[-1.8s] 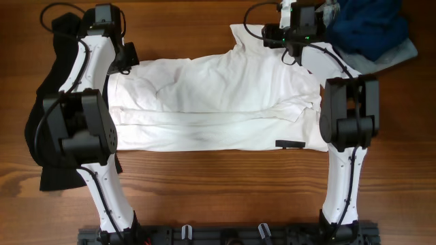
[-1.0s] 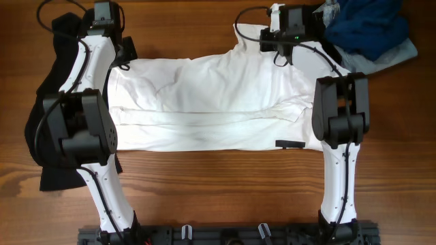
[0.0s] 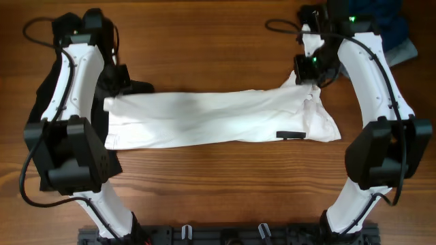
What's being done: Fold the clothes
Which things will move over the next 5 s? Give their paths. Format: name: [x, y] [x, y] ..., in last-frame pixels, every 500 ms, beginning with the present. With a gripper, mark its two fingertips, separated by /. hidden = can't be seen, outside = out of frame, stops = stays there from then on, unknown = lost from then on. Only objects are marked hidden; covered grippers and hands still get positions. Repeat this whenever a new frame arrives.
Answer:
white T-shirt with black print: [227, 118] [228, 118] [228, 118] [228, 118] [228, 118] [229, 119] [230, 118] [231, 117] [239, 117] [252, 116] [263, 114]
robot's left gripper: [117, 97]/[117, 97] [109, 117]/[129, 112] [93, 121]/[122, 111] [97, 113]/[116, 103] [111, 119]/[128, 112] [127, 121]/[134, 119] [126, 109]/[128, 109] [133, 113]/[134, 113] [155, 104]/[156, 104] [194, 102]/[195, 102] [227, 101]/[227, 101]
robot's right gripper: [299, 84]/[299, 84] [289, 108]/[311, 109] [283, 90]/[310, 90] [283, 84]/[309, 84] stops

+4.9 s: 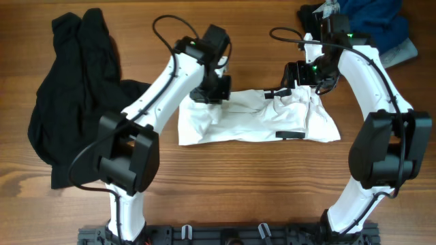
robot's left gripper: [221, 101]/[222, 101] [217, 103]/[247, 109] [188, 90]/[215, 89] [202, 109]/[220, 108] [226, 108]/[226, 108] [251, 126]/[273, 134] [187, 69]/[218, 64] [175, 71]/[207, 66] [174, 71]/[206, 66] [173, 74]/[205, 70] [170, 76]/[203, 72]
robot's right gripper: [283, 84]/[309, 84] [284, 86]/[311, 86] [285, 87]/[313, 87] [287, 89]/[314, 89] [313, 51]/[339, 54] [334, 58]/[360, 65] [305, 100]/[331, 106] [300, 106]/[326, 114] [311, 98]/[339, 106] [310, 99]/[338, 99] [309, 116]/[318, 119]

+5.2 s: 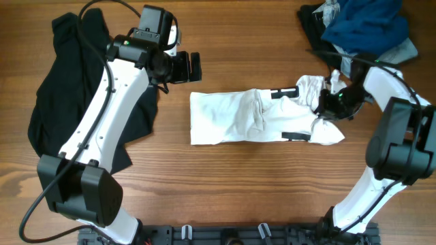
white T-shirt with black print: [268, 114] [268, 109] [265, 108] [257, 111] [258, 110] [271, 102] [295, 93] [295, 93] [296, 90] [297, 83] hidden
robot's left gripper: [167, 76]/[200, 72] [133, 73]/[165, 63] [122, 75]/[154, 63] [122, 72]/[154, 60] [117, 72]/[149, 60] [117, 72]/[149, 60] [115, 71]/[148, 59] [99, 75]/[132, 61] stops
robot's right gripper: [315, 116]/[315, 117] [331, 81]/[332, 81] [258, 96]/[263, 95] [250, 103]/[268, 100] [255, 106]/[269, 104] [282, 98]/[297, 99] [265, 74]/[284, 72] [261, 89]/[285, 89] [264, 94]/[282, 94] [282, 88]/[283, 88] [370, 12]/[372, 12]

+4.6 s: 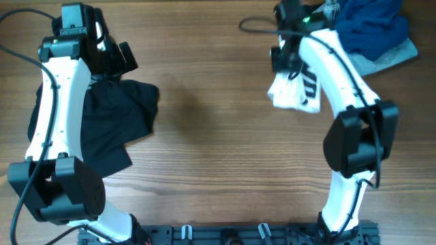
white T-shirt with black print: [297, 82] hidden hidden hidden hidden [368, 21] [363, 20] stops
robot's left gripper: [100, 77]/[132, 63] [100, 77]/[132, 63] [99, 73]/[131, 60] [98, 66]/[130, 52] stops
robot's right gripper: [286, 70]/[288, 70] outside outside outside [341, 13]/[351, 8] [327, 3]/outside outside [355, 8]/[385, 11] outside outside [339, 76]/[383, 75]

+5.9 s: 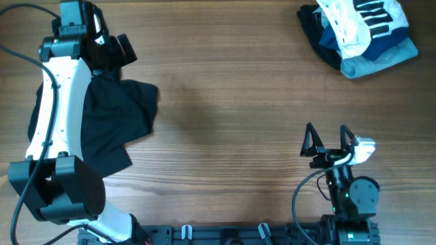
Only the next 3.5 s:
robot's left gripper: [99, 68]/[131, 54] [99, 68]/[131, 54] [98, 67]/[130, 53] [75, 57]/[116, 43] [93, 125]/[127, 118] [91, 132]/[124, 123] [92, 137]/[124, 126] [92, 137]/[124, 126]

